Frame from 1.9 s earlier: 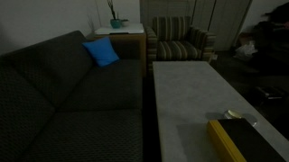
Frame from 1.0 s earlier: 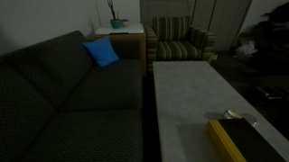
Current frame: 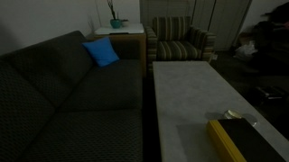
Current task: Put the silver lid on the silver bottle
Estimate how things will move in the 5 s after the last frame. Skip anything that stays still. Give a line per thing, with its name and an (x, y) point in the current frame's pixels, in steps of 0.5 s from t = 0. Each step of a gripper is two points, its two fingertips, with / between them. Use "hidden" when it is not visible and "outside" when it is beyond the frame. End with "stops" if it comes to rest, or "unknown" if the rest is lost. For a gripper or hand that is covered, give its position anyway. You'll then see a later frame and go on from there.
gripper: outside outside outside outside outside outside outside outside outside outside/(287, 113) (286, 116)/(274, 121)

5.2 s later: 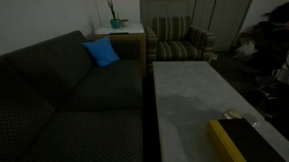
gripper: (280, 117)/(269, 121) (273, 121)/(262, 125) (266, 120)/(253, 125) (263, 122)/(251, 127) (260, 122)/(248, 126) (259, 118)/(247, 122) (255, 118)/(244, 121) (258, 117)/(247, 122) stops

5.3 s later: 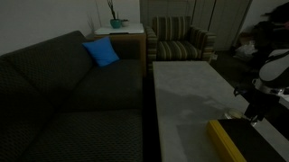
silver lid: (249, 120) (252, 122) (255, 123) (257, 123) (254, 122) (252, 121) (247, 120) stops
gripper: (258, 120)/(248, 124) (261, 125)/(251, 129) (263, 127)/(253, 131) (267, 125)/(256, 130) (263, 122)/(252, 127) (261, 121)/(249, 125) (251, 119)/(241, 125) (252, 118)/(242, 124) (253, 116)/(243, 121) stops

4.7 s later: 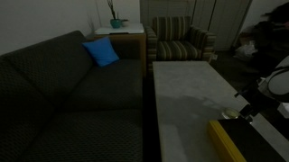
silver lid: (245, 119) (245, 119) (246, 119) (246, 119) (245, 116) (244, 112) (240, 106) (233, 103) (228, 103) (226, 109) (230, 110)
gripper: (251, 115)/(241, 119) (252, 117)/(241, 121) (250, 119)/(242, 122) (250, 118)/(243, 121) (253, 116)/(245, 119) (250, 110)/(242, 114) (247, 104)/(239, 108) (240, 102)/(232, 105) (233, 103)/(225, 106) (231, 109)/(223, 113) (237, 109)/(228, 113)

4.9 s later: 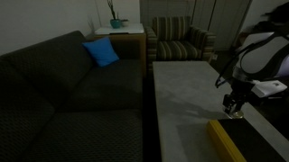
silver lid: (229, 110) (233, 110) (234, 110) (237, 110) (241, 111) (245, 111) (247, 109) (246, 108) (242, 109) stops
gripper: (236, 109)/(227, 113) (240, 109)/(231, 112) (241, 109)/(232, 112) (241, 106)/(231, 109) (248, 111)/(236, 113) (254, 110)/(241, 113) (254, 109)/(242, 111) (254, 109)/(243, 110) (251, 110)/(241, 111) (248, 111)/(238, 112) (249, 108)/(239, 110)

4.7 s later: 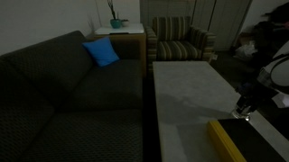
silver lid: (242, 111) (241, 110) (240, 109) (239, 109) (238, 109) (237, 109) (237, 109) (237, 112) stops
gripper: (250, 110)/(239, 112) (248, 108)/(238, 109) (247, 107)/(237, 109) (245, 109)/(234, 110) (244, 109)/(234, 110) (243, 109)/(233, 111) (243, 110)/(233, 111) (245, 114)/(235, 115) (247, 116)/(235, 117) (251, 118)/(236, 120) (251, 115)/(237, 118)

